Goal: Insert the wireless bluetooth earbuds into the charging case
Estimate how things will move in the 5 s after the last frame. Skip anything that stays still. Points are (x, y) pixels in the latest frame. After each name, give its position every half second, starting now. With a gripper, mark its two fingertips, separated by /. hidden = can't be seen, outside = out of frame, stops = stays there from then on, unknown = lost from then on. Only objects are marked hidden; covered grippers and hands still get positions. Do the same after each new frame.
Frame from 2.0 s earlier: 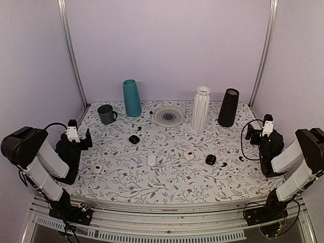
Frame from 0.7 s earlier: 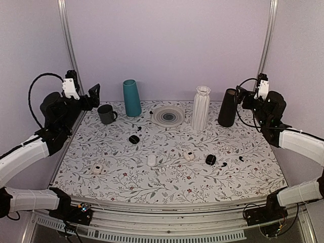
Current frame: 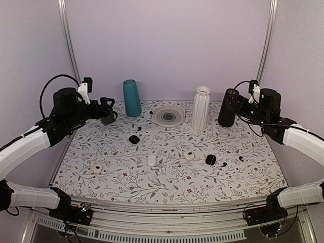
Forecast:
black charging case: (211, 160) (211, 160) (211, 160) (211, 160) (209, 160) (207, 159) (206, 159) (204, 158) (204, 157) (200, 146) (196, 135)
robot's left gripper: (98, 102)/(114, 101) (119, 124)/(135, 123) (134, 122)/(149, 121) (137, 110)/(153, 110) (136, 112)/(152, 112) (133, 110)/(149, 111) (133, 110)/(149, 111) (133, 112)/(149, 113) (133, 113)/(149, 113) (150, 124)/(163, 122) (165, 131)/(173, 128)
robot's right gripper: (226, 98)/(240, 104) (217, 114)/(231, 120) (211, 154)/(225, 159) (209, 156)/(219, 160) (209, 158)/(214, 159) (205, 158)/(212, 160) (202, 159)/(211, 161) (200, 160)/(210, 161) (201, 160)/(209, 160) (201, 152)/(208, 153) (194, 139)/(201, 138)

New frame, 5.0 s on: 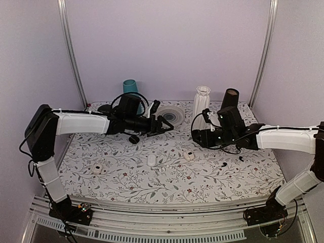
black charging case: (196, 135) (189, 136) (186, 135) (185, 135) (181, 128) (177, 119) (174, 106) (180, 99) (176, 95) (176, 101) (176, 102)
robot's left gripper: (165, 131)/(173, 128) (173, 133)/(178, 130) (178, 133)/(183, 131) (182, 136)/(186, 134) (183, 135)/(184, 134) (173, 117)/(174, 116) (171, 105)/(173, 105) (176, 98)/(177, 98) (172, 94)/(172, 95) (173, 100)/(173, 101) (173, 101)/(172, 101)
robot's right gripper: (194, 139)/(201, 138) (187, 141)/(193, 139) (184, 140)/(190, 137) (182, 140)/(189, 137) (179, 140)/(189, 136) (180, 133)/(195, 129) (200, 117)/(214, 117) (201, 113)/(210, 113) (188, 108)/(194, 107) (182, 101)/(190, 101) (181, 102)/(189, 100)

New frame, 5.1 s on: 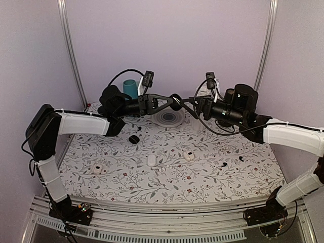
robot's left gripper: (173, 101)/(172, 101) (172, 101)/(172, 101) (172, 103)/(171, 102) (171, 103)/(171, 103) (171, 104)/(171, 104) (171, 105)/(171, 105) (171, 105)/(170, 105) (170, 105)/(169, 105) (164, 99)/(163, 105) (162, 100)/(161, 110) (165, 106)/(164, 115)
robot's right gripper: (180, 102)/(189, 100) (179, 103)/(189, 102) (183, 102)/(193, 103) (184, 104)/(194, 105) (183, 105)/(191, 106) (180, 107)/(184, 109) (179, 106)/(180, 107) (180, 105)/(180, 106) (183, 99)/(183, 99) (185, 101)/(185, 101) (182, 104)/(183, 103)

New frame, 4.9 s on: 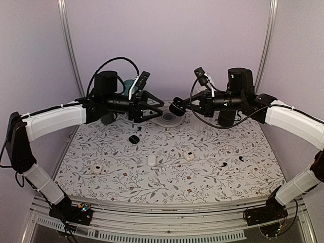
black charging case: (177, 107) (176, 108) (176, 109) (175, 111) (175, 112) (174, 112) (174, 111) (173, 110) (172, 110) stops
robot's left gripper: (164, 105)/(162, 114) (168, 111)/(166, 119) (169, 110)/(167, 118) (171, 113)/(170, 117) (171, 114)/(171, 117) (170, 113)/(170, 116) (170, 113)/(170, 116) (169, 113)/(169, 115) (168, 111)/(169, 113) (167, 113)/(168, 115) (165, 111)/(166, 113)
robot's right gripper: (183, 104)/(183, 104) (181, 105)/(182, 104) (181, 106)/(181, 105) (178, 110)/(178, 109) (178, 109)/(179, 108) (177, 108)/(178, 107) (174, 107)/(178, 103) (193, 108)/(201, 107) (211, 120)/(224, 125) (217, 149)/(229, 155) (225, 159)/(231, 164)

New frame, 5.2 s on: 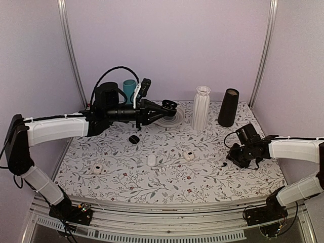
black earbud: hidden (241, 159) (241, 159) (240, 159) (237, 161) (234, 163) (233, 164) (233, 164) (233, 165) (231, 166) (229, 166)
robot's right gripper: (228, 156)/(234, 161) (241, 150)/(247, 155) (238, 151)/(246, 155) (232, 150)/(240, 155) (229, 152)/(237, 158) (228, 155)/(236, 162) (228, 158)/(236, 163) (231, 160)/(236, 162) (229, 162)/(236, 164) (225, 163)/(232, 165) (226, 159)/(232, 160)

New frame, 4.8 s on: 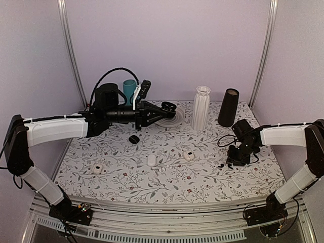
black earbud: (230, 166) (228, 167) (227, 167) (226, 168) (225, 167) (225, 167) (225, 167) (224, 167) (223, 167) (222, 166) (220, 161)
robot's right gripper: (227, 162)/(233, 164) (226, 161)/(233, 161) (224, 165)/(232, 166) (220, 168)/(229, 170) (224, 167)/(230, 168) (224, 165)/(227, 167) (224, 162)/(229, 164) (222, 164)/(228, 165) (220, 165)/(225, 165) stops

